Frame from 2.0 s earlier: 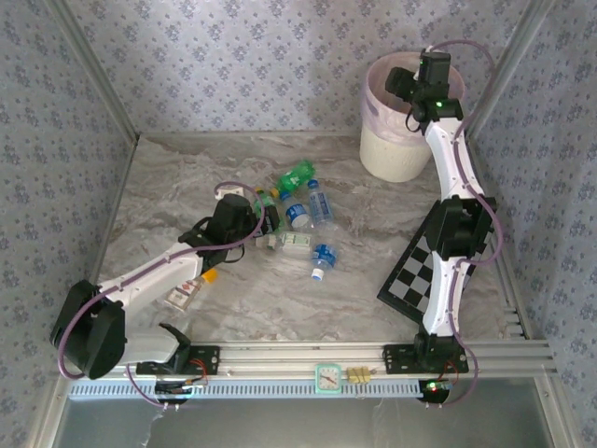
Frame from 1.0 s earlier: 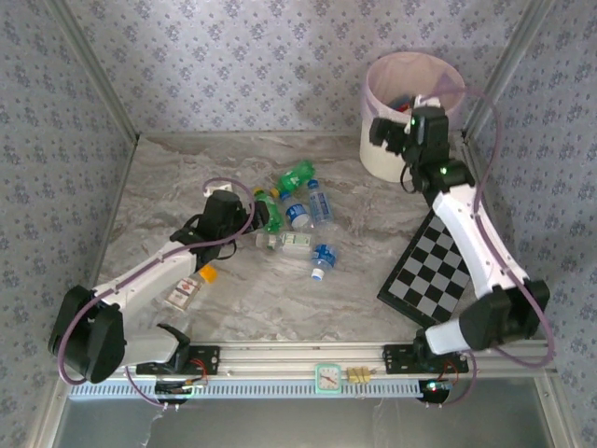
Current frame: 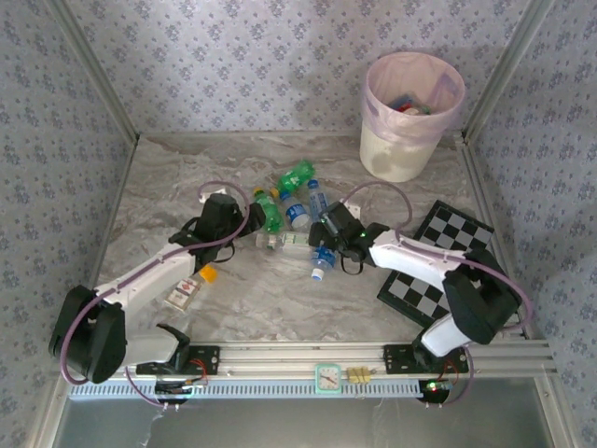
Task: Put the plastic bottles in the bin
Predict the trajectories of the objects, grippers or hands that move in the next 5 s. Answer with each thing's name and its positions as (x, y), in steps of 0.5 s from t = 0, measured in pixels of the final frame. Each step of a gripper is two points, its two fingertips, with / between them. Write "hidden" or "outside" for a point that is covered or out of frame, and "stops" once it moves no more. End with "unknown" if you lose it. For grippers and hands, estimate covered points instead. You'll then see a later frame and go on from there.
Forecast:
blue-label bottle with white cap: (325, 255) (327, 257) (329, 258) (329, 257) (333, 239) (360, 163) (402, 96) (410, 85) (406, 92) (402, 97) (401, 97)
robot's left gripper: (229, 224)/(257, 212) (227, 227)/(256, 215) (227, 227)/(256, 215) (227, 227)/(256, 215) (227, 226)/(255, 213) (227, 226)/(254, 213) (228, 228)/(255, 215) (227, 227)/(254, 214) (226, 230)/(254, 217) (229, 231)/(255, 217) (240, 242)/(263, 223)
robot's right gripper: (318, 234)/(350, 240) (321, 242)/(349, 249) (323, 246)/(348, 252) (326, 245)/(344, 250) (325, 236)/(343, 239) (335, 160)/(354, 160) (408, 61)/(427, 67) (411, 48)/(427, 56) (405, 61)/(426, 75) (406, 62)/(435, 79) (380, 93)/(417, 100)

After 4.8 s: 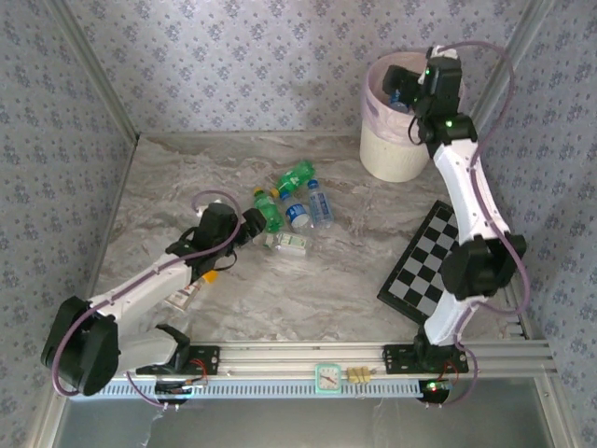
clear bottle with white and green label: (285, 243) (285, 243) (285, 243) (284, 243) (281, 236) (277, 226) (275, 216) (277, 208) (281, 205) (313, 175) (370, 120)
robot's left gripper: (235, 236)/(259, 218) (250, 256)/(272, 234) (269, 256)/(286, 230) (278, 259)/(291, 234) (279, 257)/(288, 239) (272, 230)/(283, 214) (272, 215)/(283, 203) (277, 208)/(286, 196) (280, 205)/(290, 192) (253, 205)/(268, 183) (241, 223)/(261, 202)
robot's right gripper: (396, 72)/(431, 84) (352, 167)/(386, 168) (355, 213)/(387, 216) (360, 212)/(394, 217) (355, 213)/(387, 216) (321, 220)/(345, 215) (286, 220)/(305, 209) (280, 222)/(298, 212) (282, 218)/(292, 213) (298, 205)/(309, 202) (362, 135)/(379, 136)

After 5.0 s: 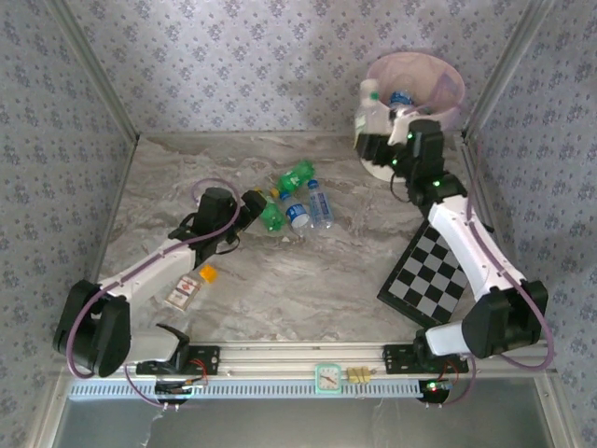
clear bottle with white and green label: (370, 120) (426, 60) (415, 86) (417, 101) hidden (423, 106) stops
robot's left gripper: (241, 223)/(261, 201) (248, 228)/(269, 208) (254, 228)/(275, 209) (256, 224)/(277, 204) (254, 222)/(276, 203) (229, 216)/(251, 196) (219, 223)/(240, 201) (219, 228)/(240, 206) stops
robot's right gripper: (360, 137)/(377, 137) (414, 73)/(433, 78) (405, 94)/(422, 99) (399, 82)/(432, 93) (386, 86)/(423, 91) (327, 164)/(360, 159) (303, 202)/(332, 192) (306, 206)/(329, 198) (311, 209)/(331, 202) stops

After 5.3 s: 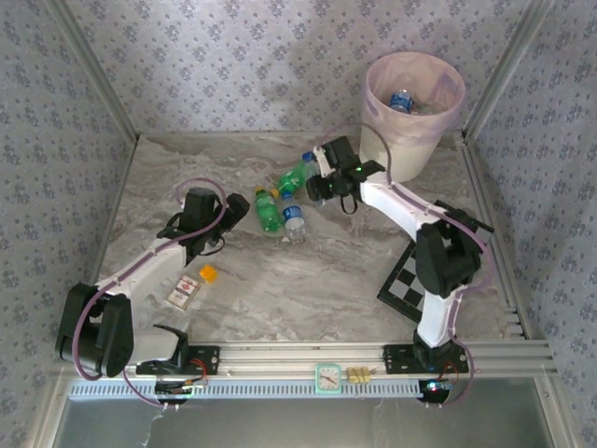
pale blue bottle with blue cap: (315, 180) (349, 119) (408, 60) (405, 75) (394, 94) stops
green bottle with yellow cap: (267, 211) (267, 211) (267, 211) (267, 211) (267, 211) (267, 211) (267, 211) (267, 211) (263, 212) (264, 197) (267, 178)
robot's left gripper: (223, 227)/(243, 205) (227, 227)/(248, 206) (230, 230)/(250, 209) (230, 230)/(251, 209) (230, 229)/(250, 208) (235, 230)/(258, 212) (249, 225)/(275, 212) (256, 223)/(280, 212) (258, 225)/(274, 218) (249, 217)/(266, 212) (260, 193)/(275, 193)
robot's right gripper: (313, 190)/(327, 185) (340, 130)/(355, 128) (391, 72)/(408, 74) (398, 80)/(415, 85) (392, 75)/(424, 85) (360, 108)/(395, 112) (322, 167)/(354, 167) (320, 181)/(351, 183) (321, 181)/(352, 182) (310, 182)/(339, 183) (281, 178)/(300, 174)

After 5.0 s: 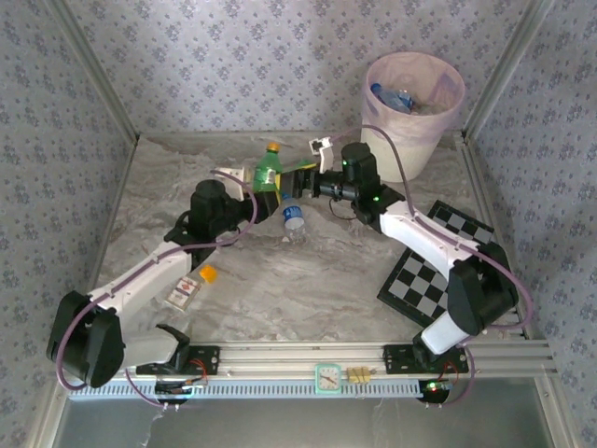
green bottle with yellow cap: (267, 176) (276, 181) (290, 177) (341, 150) (389, 88) (396, 84) (404, 81) (424, 93) hidden hidden (435, 92)
robot's left gripper: (262, 192)/(277, 193) (273, 197)/(288, 200) (267, 195)/(289, 199) (247, 205)/(273, 197) (251, 217)/(276, 206) (253, 220)/(277, 209) (250, 221)/(275, 210) (248, 221)/(273, 210) (242, 220)/(268, 208) (229, 218)/(254, 203) (221, 219)/(246, 202)
robot's right gripper: (276, 178)/(294, 173) (268, 181)/(279, 177) (277, 177)/(289, 174) (335, 149)/(352, 148) (393, 63)/(415, 64) (401, 63)/(419, 66) (397, 65)/(422, 74) (414, 75)/(447, 86) (391, 87)/(428, 94) (323, 158)/(356, 156) (282, 211)/(312, 203)

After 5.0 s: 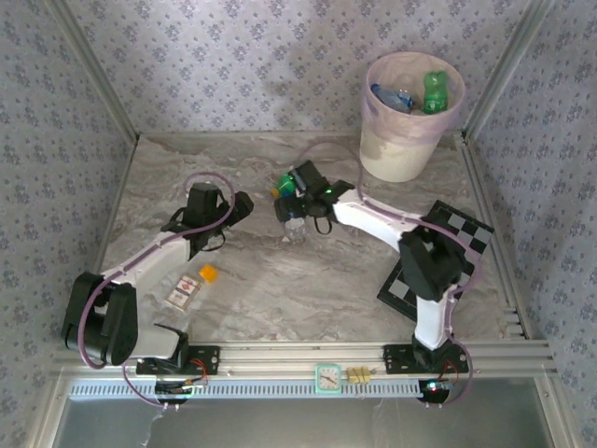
Pepsi bottle with blue cap: (293, 217) (291, 217) (290, 218) (289, 218) (284, 211) (306, 175) (374, 106) (419, 58) (409, 74) (410, 97) hidden
robot's left gripper: (221, 219)/(246, 202) (217, 219)/(241, 201) (217, 220)/(241, 202) (217, 221)/(241, 203) (218, 222)/(241, 203) (223, 222)/(245, 205) (234, 223)/(257, 207) (243, 218)/(266, 204) (240, 223)/(265, 209) (239, 224)/(264, 211) (249, 196)/(275, 187)
robot's right gripper: (284, 209)/(314, 202) (279, 229)/(305, 218) (284, 230)/(303, 222) (285, 229)/(301, 223) (277, 222)/(292, 216) (304, 181)/(318, 179) (362, 121)/(378, 122) (403, 74)/(420, 77) (397, 87)/(415, 90) (397, 89)/(431, 96) (383, 91)/(421, 94)

